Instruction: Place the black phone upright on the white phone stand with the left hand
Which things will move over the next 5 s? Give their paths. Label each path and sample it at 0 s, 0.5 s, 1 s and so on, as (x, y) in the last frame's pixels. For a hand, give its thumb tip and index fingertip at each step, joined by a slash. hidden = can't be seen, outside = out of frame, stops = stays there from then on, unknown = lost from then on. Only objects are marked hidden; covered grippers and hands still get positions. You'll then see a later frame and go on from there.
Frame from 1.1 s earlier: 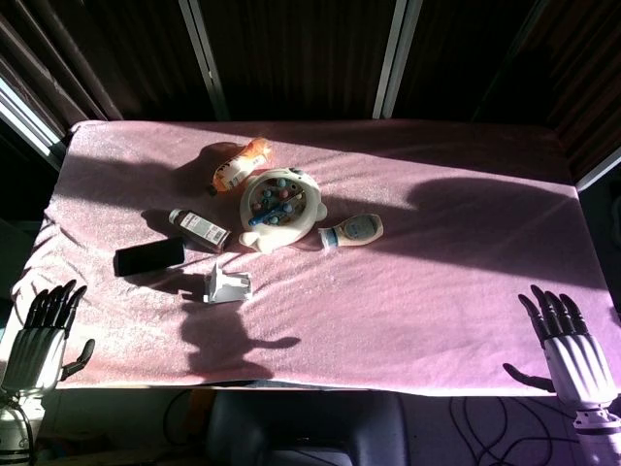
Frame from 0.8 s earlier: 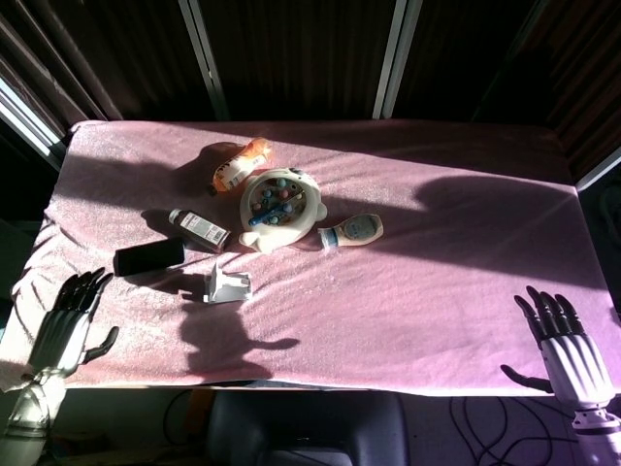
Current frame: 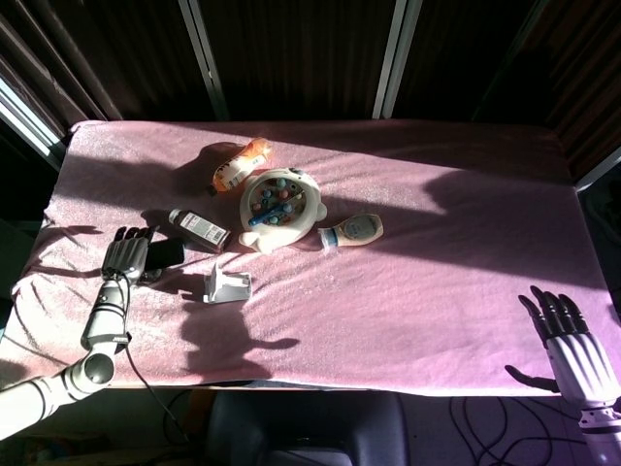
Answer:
black phone: (149, 256) (149, 256) (149, 256) (148, 256) (144, 256) (143, 254) (147, 246) (153, 238) (183, 275) (200, 281) (196, 273)
left robot hand: (159, 271)/(157, 227) (160, 273)/(157, 229) (151, 273)/(149, 234) (147, 272)/(145, 237) (143, 272)/(142, 238) (143, 270)/(142, 235) (149, 265)/(148, 229) (156, 259)/(154, 224) (186, 300)/(179, 260) (203, 305)/(196, 264) (199, 296)/(191, 257)

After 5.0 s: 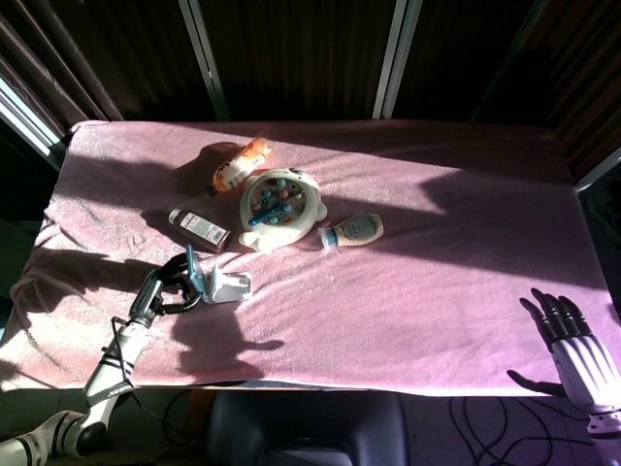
black phone: (196, 273) (201, 273) (207, 273) (207, 273) (213, 274) (214, 270) (216, 270) (220, 272) stops
left robot hand: (199, 296)/(191, 257) (205, 296)/(198, 258) (209, 294)/(204, 257) (209, 293)/(204, 258) (211, 297)/(212, 261) (212, 294)/(213, 259) (214, 293)/(215, 259) (216, 294)/(219, 261) (218, 298)/(218, 260) (215, 298)/(208, 251) (163, 302)/(149, 252)

